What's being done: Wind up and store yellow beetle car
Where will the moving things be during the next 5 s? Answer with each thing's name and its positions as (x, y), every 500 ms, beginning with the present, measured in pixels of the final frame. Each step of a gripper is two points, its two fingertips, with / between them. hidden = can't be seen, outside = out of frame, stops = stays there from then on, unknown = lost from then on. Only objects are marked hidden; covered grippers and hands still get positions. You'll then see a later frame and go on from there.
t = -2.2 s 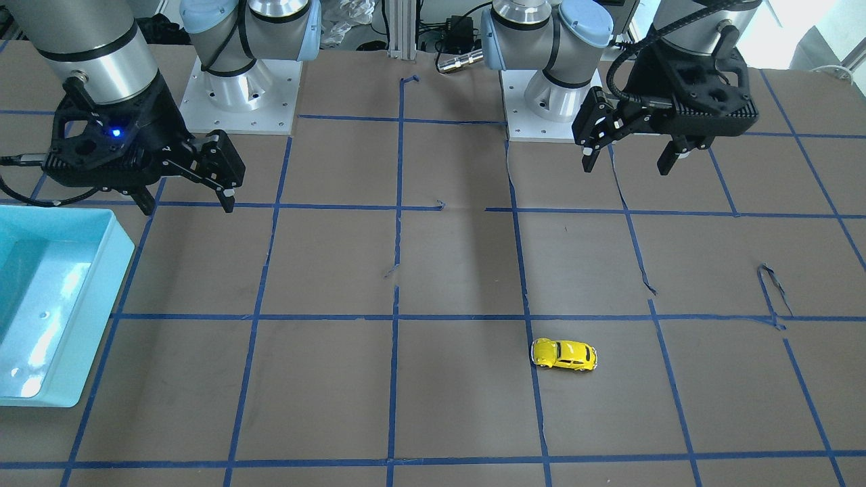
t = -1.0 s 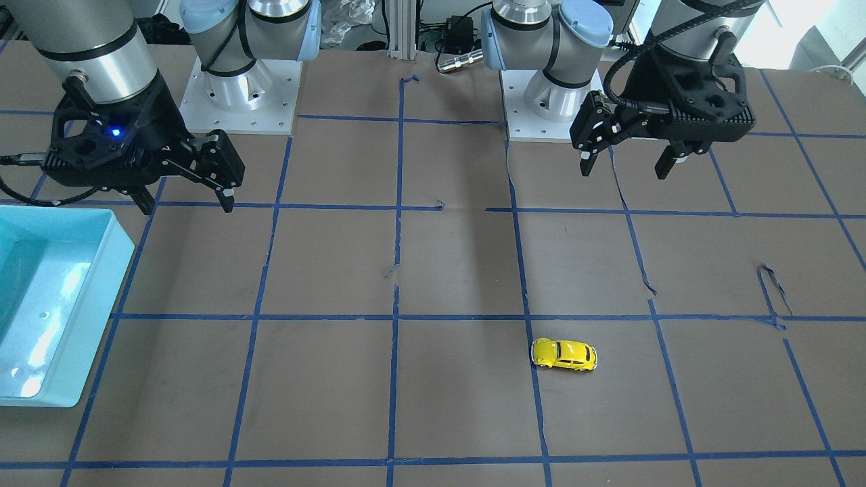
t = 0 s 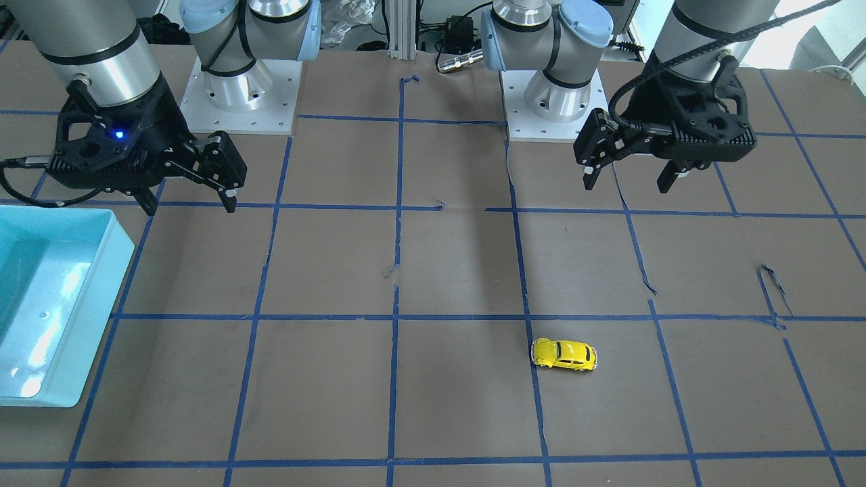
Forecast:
robot's left gripper: (656, 188)/(589, 186) (655, 191)/(588, 188) (655, 192)/(587, 188) (651, 195)/(583, 189) (629, 240)/(571, 208) (599, 300)/(570, 250) (594, 344)/(579, 296) (567, 367)/(560, 320) (565, 381)/(559, 334) (565, 375)/(558, 328) (564, 371)/(558, 328)

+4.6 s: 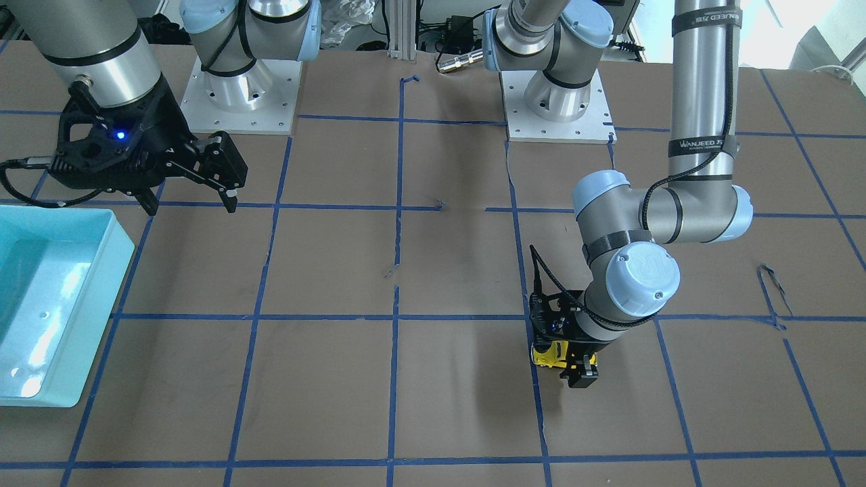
yellow beetle toy car: (564, 354) (564, 353) (565, 352) (576, 351) (589, 350) (617, 346) (604, 343) (578, 340) (552, 336) (434, 329) (275, 321)
robot's left gripper: (565, 374)/(558, 328) (563, 371)/(557, 329) (562, 363)/(558, 338) (566, 362)/(563, 339) (587, 362)/(583, 339) (614, 358)/(609, 336) (637, 354)/(632, 332) (650, 355)/(644, 328) (659, 365)/(647, 318) (660, 365)/(644, 317) (610, 346)/(580, 299)

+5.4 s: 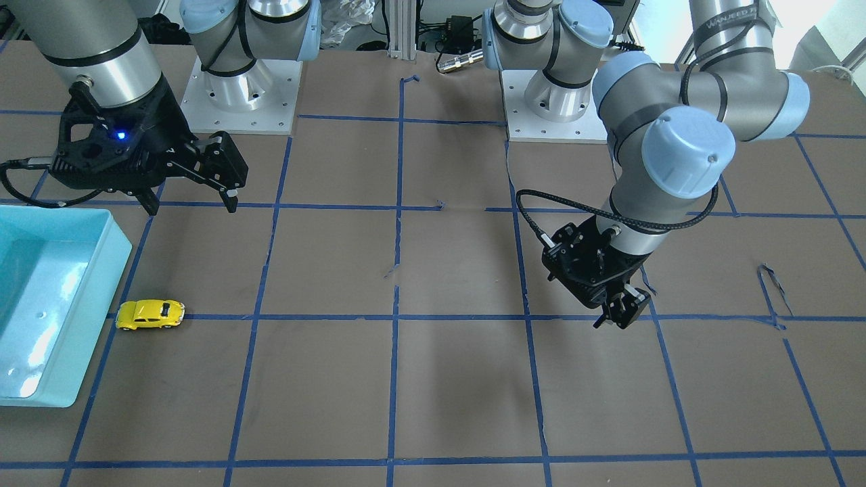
yellow beetle toy car: (150, 314) (150, 314) (150, 314) (150, 314) (150, 314) (150, 314) (148, 315) (144, 316) (139, 317) (102, 310) (50, 299)
robot's left gripper: (597, 314)/(552, 273) (613, 258)/(553, 234) (630, 196)/(564, 189) (644, 186)/(577, 185) (643, 180)/(576, 179) stops
robot's right gripper: (230, 205)/(158, 208) (232, 206)/(160, 212) (253, 216)/(193, 238) (257, 237)/(215, 271) (196, 249)/(169, 293) (160, 276)/(144, 322) (156, 285)/(147, 329) (153, 291)/(146, 325) (143, 300)/(138, 320) (86, 304)/(79, 327) (2, 290)/outside

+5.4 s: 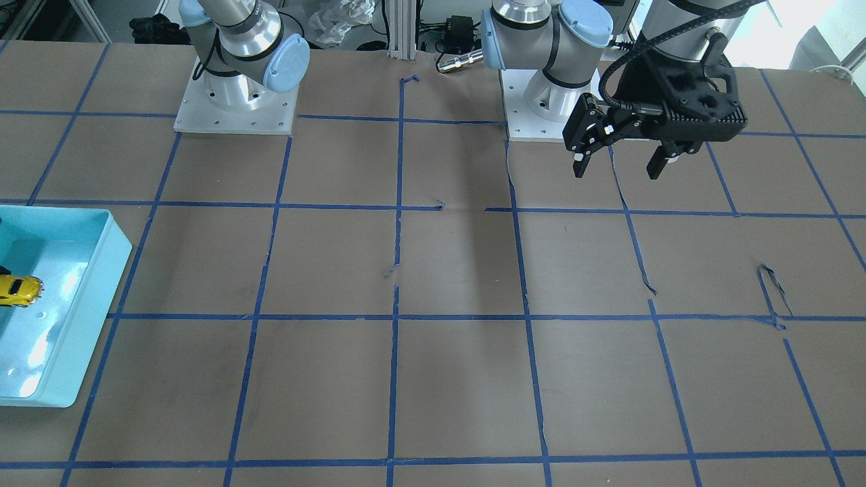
yellow beetle toy car: (9, 289) (40, 300) stops
robot's right gripper: (3, 275)/outside (34, 287)/(26, 307) (40, 286)/(31, 308) outside outside outside (99, 152)/(19, 180) (234, 167)/(158, 181) (264, 188)/(191, 189) (241, 208)/(167, 206) (230, 212)/(155, 207)

